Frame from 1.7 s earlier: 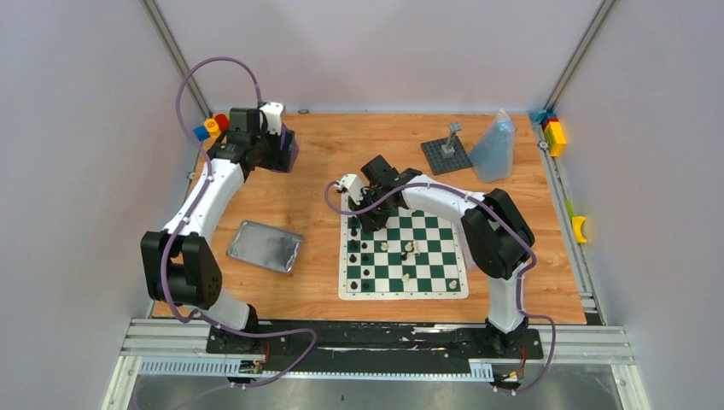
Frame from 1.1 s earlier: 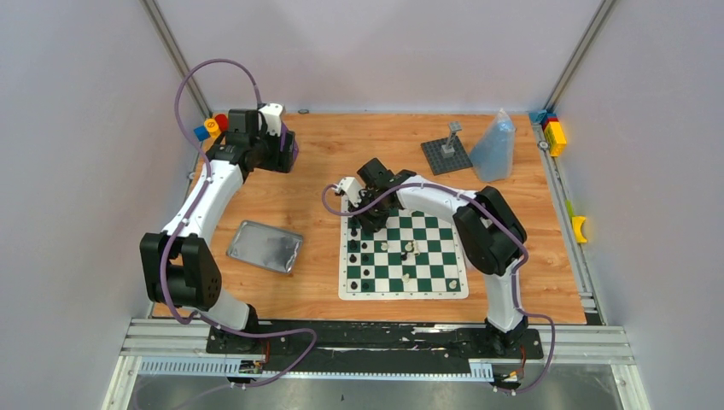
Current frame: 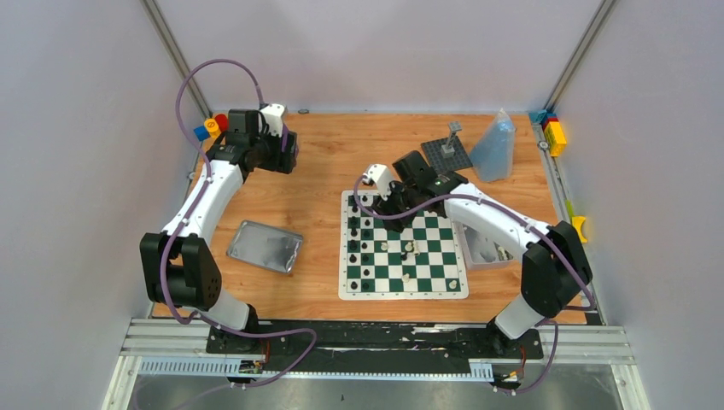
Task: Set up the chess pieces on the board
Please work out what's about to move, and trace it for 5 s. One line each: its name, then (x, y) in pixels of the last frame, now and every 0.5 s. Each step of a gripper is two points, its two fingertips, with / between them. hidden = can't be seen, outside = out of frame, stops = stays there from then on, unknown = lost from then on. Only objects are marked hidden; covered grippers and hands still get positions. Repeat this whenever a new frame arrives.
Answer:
robot's right gripper: (385, 228)/(392, 217) (400, 255)/(407, 245) (401, 256)/(406, 249) stops

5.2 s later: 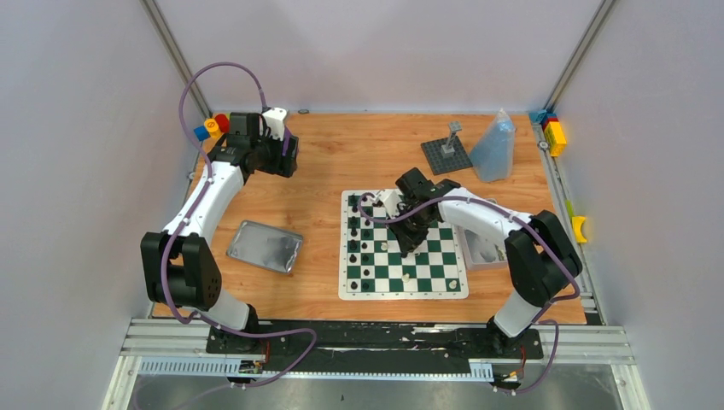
black chess pawn: (405, 253) (363, 246) hidden hidden hidden hidden hidden hidden (365, 258) stops
robot's left gripper: (273, 160)/(296, 167) (265, 160)/(294, 169) (255, 160)/(285, 168) (255, 162)/(285, 170) stops
robot's right gripper: (402, 251)/(403, 250) (364, 244)/(364, 242) (350, 263)/(350, 261) (351, 267)/(351, 265) (350, 269)/(351, 267) (351, 269)/(351, 267) (351, 270)/(352, 268) (351, 276)/(353, 264) (365, 237)/(372, 221) (406, 244)/(415, 233) (404, 244)/(411, 237)

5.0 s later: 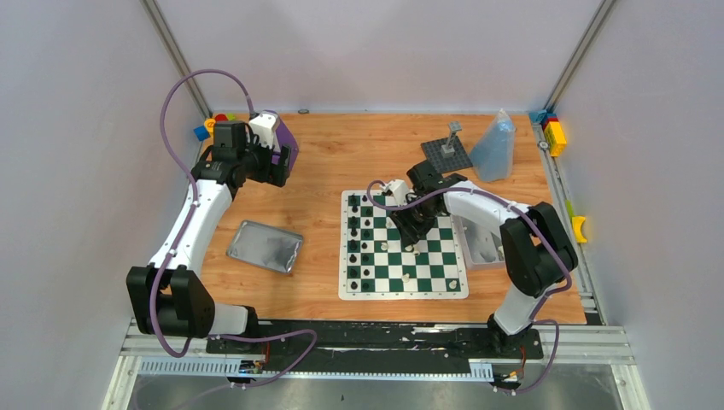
white chess piece: (408, 247) (408, 247) (428, 240) (447, 248) (450, 257) stops
robot's right gripper: (404, 244)/(411, 237) (406, 244)/(408, 242) (420, 225)/(421, 224) (448, 252)/(450, 251) (445, 255)/(452, 249) (416, 257)/(425, 243) (403, 277)/(409, 265) (406, 275)/(406, 273) (428, 233)/(430, 232) (438, 219)/(440, 218) (443, 219)/(445, 218)

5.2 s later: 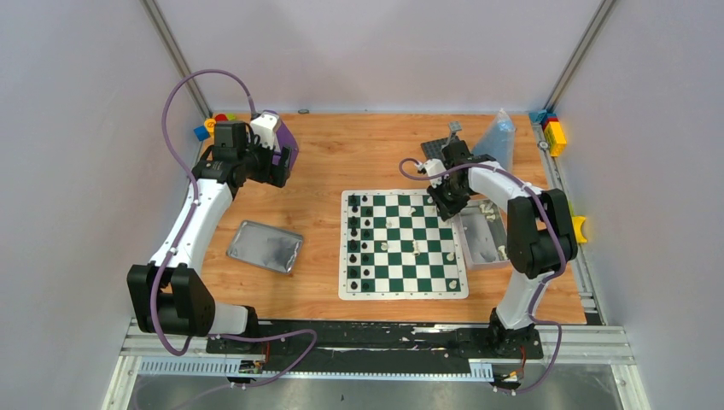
robot's right gripper: (445, 219)/(447, 217) (439, 215)/(451, 206) (437, 193)/(449, 185) (442, 198)/(449, 194) (444, 204)/(449, 201) (445, 206)/(447, 204) (446, 206)/(447, 206) (446, 201)/(446, 201) (443, 203)/(451, 198) (445, 210)/(453, 206) (447, 214)/(450, 211)

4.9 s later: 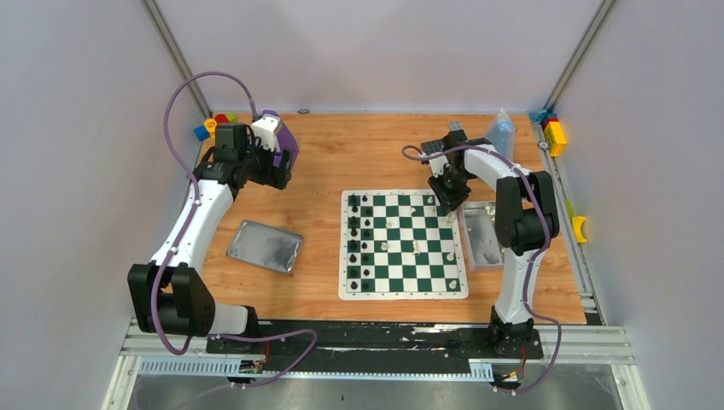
white chess piece: (448, 213) (447, 211) (440, 196) (419, 182) (406, 175) (405, 173) (406, 172) (405, 175) (401, 198) (396, 220) (393, 232)
robot's left gripper: (261, 166)/(290, 176) (261, 166)/(290, 176) (266, 165)/(294, 175) (328, 158)/(348, 163) (387, 163)/(400, 165) (396, 170)/(406, 171) (401, 172)/(408, 172) (406, 174)/(406, 174) (402, 197)/(402, 197) (398, 231)/(398, 231) (393, 237)/(393, 237)
robot's right gripper: (446, 214)/(451, 211) (448, 212)/(449, 211) (442, 195)/(443, 195) (417, 174)/(418, 173) (405, 169)/(406, 169) (405, 166)/(407, 167) (406, 166)/(407, 166) (406, 167)/(407, 168) (428, 159)/(439, 162) (454, 166)/(467, 168) (457, 173)/(469, 175)

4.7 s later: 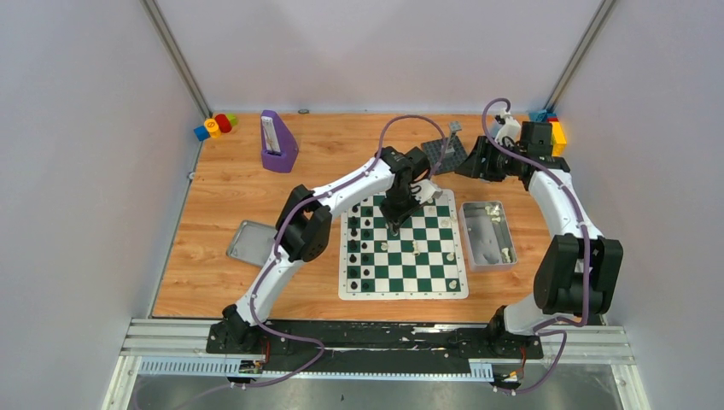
white chess piece: (394, 230) (392, 234) (391, 234) (391, 234) (391, 234) hidden hidden hidden (446, 197) stops
robot's left gripper: (395, 233)/(395, 233) (393, 234)/(394, 237) (391, 228)/(398, 238) (368, 189)/(380, 204) (330, 168)/(346, 179) (320, 166)/(338, 176) stops
robot's right gripper: (456, 170)/(469, 172) (457, 173)/(469, 174) (457, 176)/(470, 177) (433, 192)/(444, 187) (408, 224)/(417, 215) (393, 241)/(400, 231) (390, 237)/(395, 229) (396, 231)/(397, 229) (435, 190)/(438, 188) (444, 199)/(447, 197) (443, 198)/(445, 196)

